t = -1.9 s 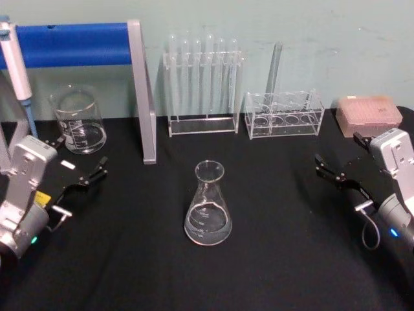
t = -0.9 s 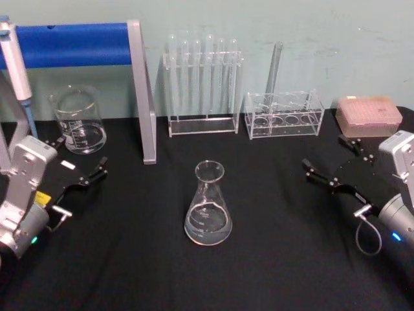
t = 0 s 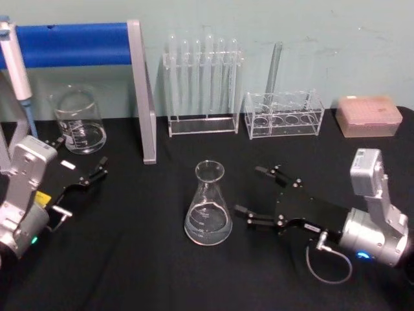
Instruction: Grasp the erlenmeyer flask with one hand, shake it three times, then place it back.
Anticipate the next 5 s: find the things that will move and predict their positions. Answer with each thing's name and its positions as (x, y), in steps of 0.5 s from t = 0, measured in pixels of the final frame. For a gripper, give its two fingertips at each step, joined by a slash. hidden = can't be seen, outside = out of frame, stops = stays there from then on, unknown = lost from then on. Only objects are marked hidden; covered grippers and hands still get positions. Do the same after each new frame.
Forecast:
glass erlenmeyer flask: (208, 206) (208, 206) (208, 206) (208, 206) (208, 206) (208, 206) (208, 204) (209, 194) (209, 185) (213, 173) (232, 154)
robot's right gripper: (239, 208)/(259, 172) (210, 203)/(228, 168) (196, 195)/(215, 163) (194, 195)/(212, 163) (195, 196)/(214, 164) (195, 196)/(214, 164) (197, 191)/(211, 167) (200, 186)/(208, 172) (200, 186)/(208, 171) (208, 143)/(220, 130) (237, 114)/(253, 104)

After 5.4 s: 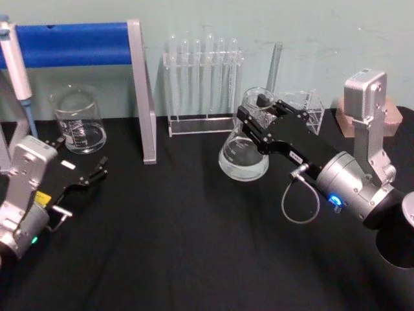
glass erlenmeyer flask: (247, 138) (215, 155) (201, 166) (219, 160) (255, 145) (255, 149) (256, 153) (216, 164) (235, 158) (292, 140) (305, 139)
robot's right gripper: (245, 111)/(261, 102) (211, 129)/(226, 116) (180, 152)/(193, 136) (206, 137)/(220, 124) (284, 113)/(301, 105) (309, 116)/(327, 108) (251, 128)/(267, 118) (194, 146)/(209, 132) (216, 130)/(231, 118) (291, 114)/(309, 106) (302, 113)/(320, 105)

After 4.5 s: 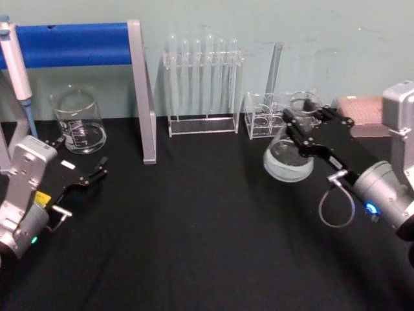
glass erlenmeyer flask: (292, 140) (305, 139) (236, 159) (198, 168) (230, 152) (296, 133) (285, 138) (247, 148) (221, 156) (218, 159) (217, 170)
robot's right gripper: (291, 114)/(309, 106) (302, 113)/(320, 105) (229, 130)/(245, 119) (178, 150)/(192, 136) (221, 125)/(236, 114) (296, 108)/(314, 100) (304, 109)/(322, 101) (238, 124)/(254, 113) (212, 132)/(227, 120) (213, 133)/(228, 121) (209, 147)/(222, 135)

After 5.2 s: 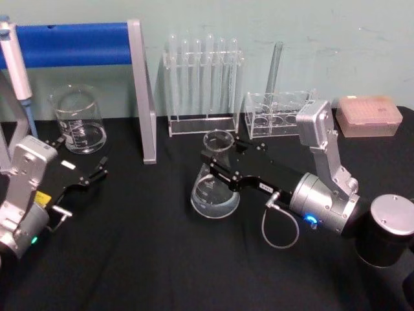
glass erlenmeyer flask: (216, 177) (213, 189) (210, 195) (209, 199) (208, 202) stops
robot's right gripper: (207, 154)/(220, 141) (204, 168)/(216, 154) (201, 174)/(212, 161) (199, 178)/(209, 165) (199, 182)/(209, 168) (198, 184)/(208, 170) (198, 185)/(208, 171) (198, 185)/(208, 171) (193, 192)/(213, 166) (192, 194)/(215, 164) (192, 194)/(215, 163)

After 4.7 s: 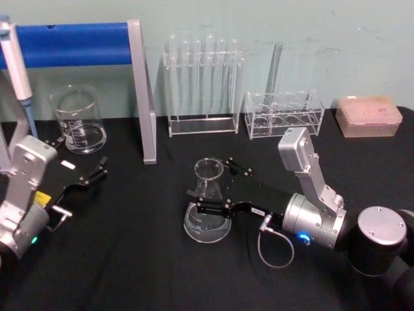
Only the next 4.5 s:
robot's right gripper: (192, 194)/(215, 163) (195, 196)/(217, 165) (217, 214)/(238, 179) (254, 188)/(280, 160) (268, 140)/(304, 122) (273, 146)/(310, 135) (278, 159)/(314, 148) stops

